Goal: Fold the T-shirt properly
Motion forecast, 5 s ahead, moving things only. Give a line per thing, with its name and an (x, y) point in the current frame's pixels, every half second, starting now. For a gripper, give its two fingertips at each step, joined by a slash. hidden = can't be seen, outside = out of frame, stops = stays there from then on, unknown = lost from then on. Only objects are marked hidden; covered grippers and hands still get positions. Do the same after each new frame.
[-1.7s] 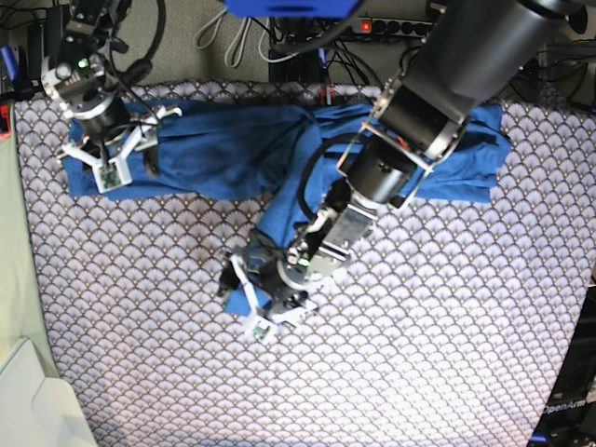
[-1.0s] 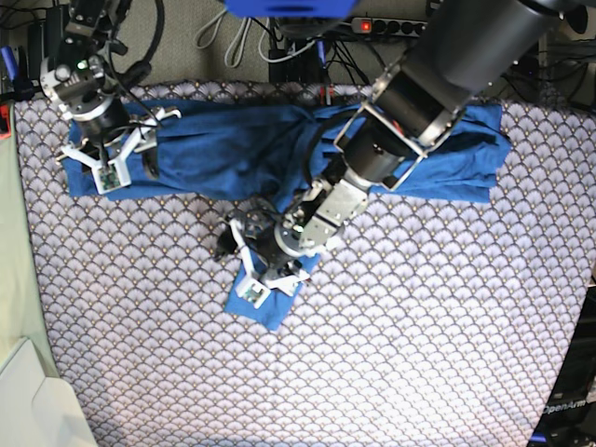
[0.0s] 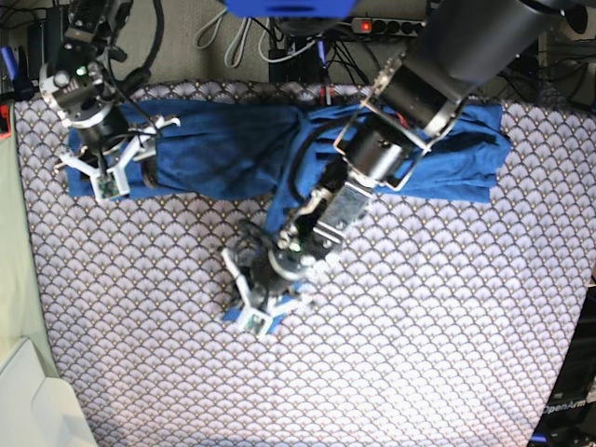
blue T-shirt: (283, 165) (287, 160) (287, 156) (285, 153) stops
robot's left gripper: (235, 302)/(234, 302) (318, 294)/(317, 294) (415, 250)/(414, 250) (456, 190)/(455, 190) (467, 163)/(467, 163) (494, 169)/(493, 169) (497, 162)/(485, 161) (501, 180)/(472, 178) (470, 171)/(443, 169) (503, 174)/(477, 175) (500, 160)/(474, 162)
robot's right gripper: (156, 184)/(131, 192) (155, 187)/(131, 195) (167, 193)/(143, 203) (179, 191)/(154, 202) (179, 192)/(154, 202) stops

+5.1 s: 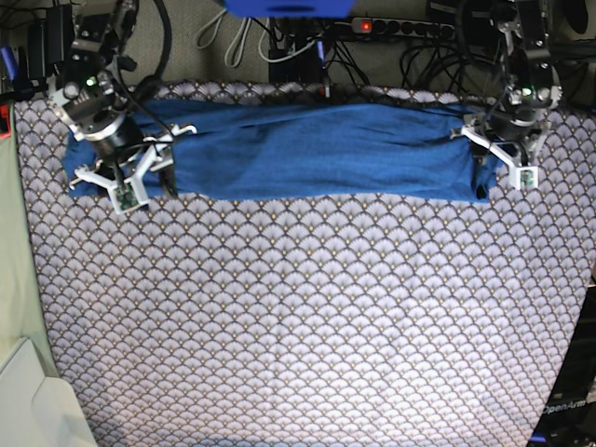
blue T-shirt: (282, 152) (282, 152) (282, 152) (280, 152) (277, 152) (260, 152) (240, 152) (229, 151) (224, 152) (218, 151) (216, 150)
robot's left gripper: (500, 160)/(474, 162) (495, 162)/(470, 161) (504, 163)/(460, 161) (493, 163)/(451, 162) (462, 164)/(456, 164) (427, 196)/(419, 194) (327, 167)/(319, 165) (316, 163)/(307, 163) (265, 189)/(256, 189) (257, 172)/(249, 174) (246, 167)/(224, 167)
robot's right gripper: (175, 195)/(151, 205) (175, 195)/(151, 205) (175, 195)/(151, 205) (174, 198)/(149, 209) (170, 201)/(146, 211) (169, 201)/(145, 211) (161, 201)/(137, 212) (156, 201)/(132, 213) (156, 205)/(132, 216) (156, 209)/(132, 221) (156, 210)/(131, 221)

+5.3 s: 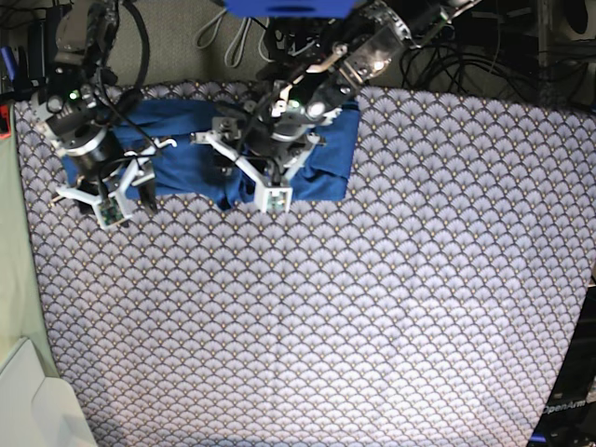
robot's left gripper: (250, 168)/(219, 168) (216, 164)/(184, 156) (318, 214)/(298, 214) (475, 202)/(474, 202) (474, 191)/(474, 191) (474, 194)/(474, 194) (474, 187)/(472, 188) (490, 179)/(450, 197) stops
robot's right gripper: (156, 210)/(131, 222) (154, 210)/(130, 222) (143, 217)/(119, 227) (280, 189)/(279, 190) (256, 142)/(255, 143) (156, 165)/(155, 166) (91, 181)/(68, 183) (90, 161)/(50, 164) (100, 157)/(61, 159) (102, 152)/(64, 151) (98, 155)/(94, 155)

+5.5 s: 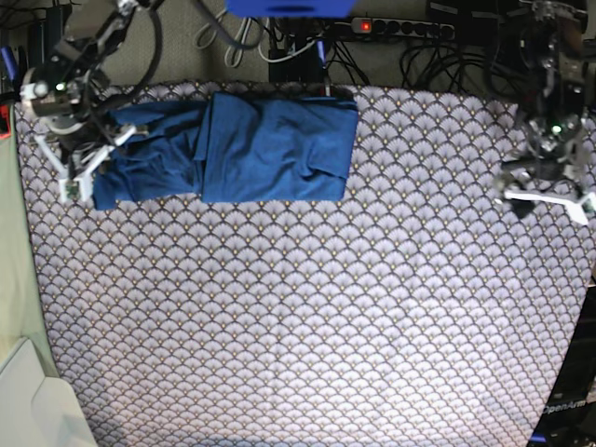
blue T-shirt: (227, 150) (256, 151) (271, 150) (281, 148) (292, 150) (301, 150) (297, 149) (292, 147) (294, 145) (298, 143) (299, 143)
robot's left gripper: (551, 187)/(517, 213) outside/(579, 230) outside/(592, 232) outside outside outside outside outside outside outside outside
robot's right gripper: (108, 167)/(104, 167) (188, 167)/(183, 169) (268, 163)/(263, 166) (320, 148)/(316, 150) (359, 153)/(356, 156) (371, 158)/(368, 161) (368, 146)/(365, 149) (343, 144)/(340, 148) (367, 135)/(350, 153) (372, 157)/(355, 179) (319, 173)/(301, 194)

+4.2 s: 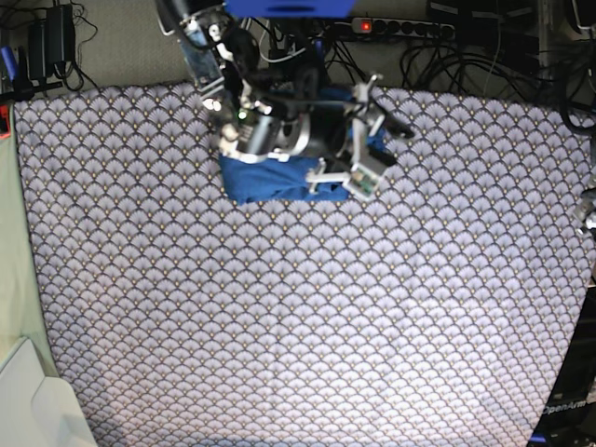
robot's left gripper: outside outside outside outside outside outside outside outside/(589, 237) (579, 212)/(542, 232) (511, 201)/(470, 212) (410, 177)/(370, 185)
robot's right gripper: (408, 132)/(393, 156) (337, 165)/(318, 186) (309, 172)/(292, 192) (329, 165)/(313, 187) (314, 186)/(313, 187) (304, 198)/(303, 199) (313, 189)/(297, 210) (239, 189)/(227, 198) (240, 172)/(238, 173) (226, 187)/(225, 188) (188, 193)/(184, 197)

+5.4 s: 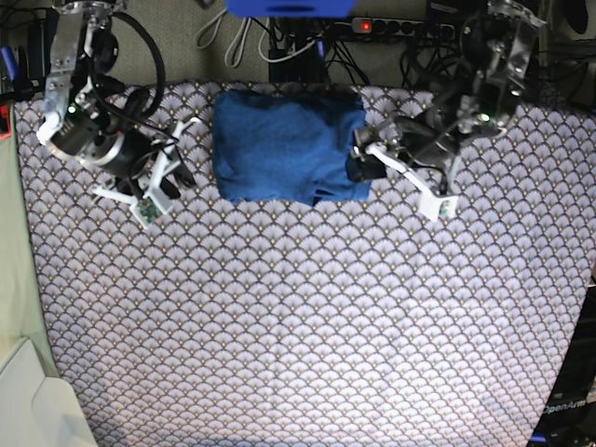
blue T-shirt: (292, 146) (292, 146) (289, 146) (284, 146) (278, 158) (271, 172) (264, 186) (253, 200) (248, 200) (253, 204) (253, 205)
robot's left gripper: (391, 171)/(348, 174) (380, 155)/(338, 159) (367, 159)/(325, 161) (342, 151)/(309, 151) (331, 155)/(322, 155) (326, 196)/(317, 192) (270, 239)/(264, 231) (251, 250)/(247, 241) (234, 243)/(231, 234) (255, 259)/(251, 251) (249, 252)/(245, 243)
robot's right gripper: (193, 184)/(180, 193) (193, 184)/(180, 194) (193, 184)/(180, 194) (192, 187)/(180, 196) (161, 196)/(148, 204) (113, 194)/(100, 200) (104, 193)/(90, 199) (101, 195)/(88, 201) (103, 200)/(89, 206) stops

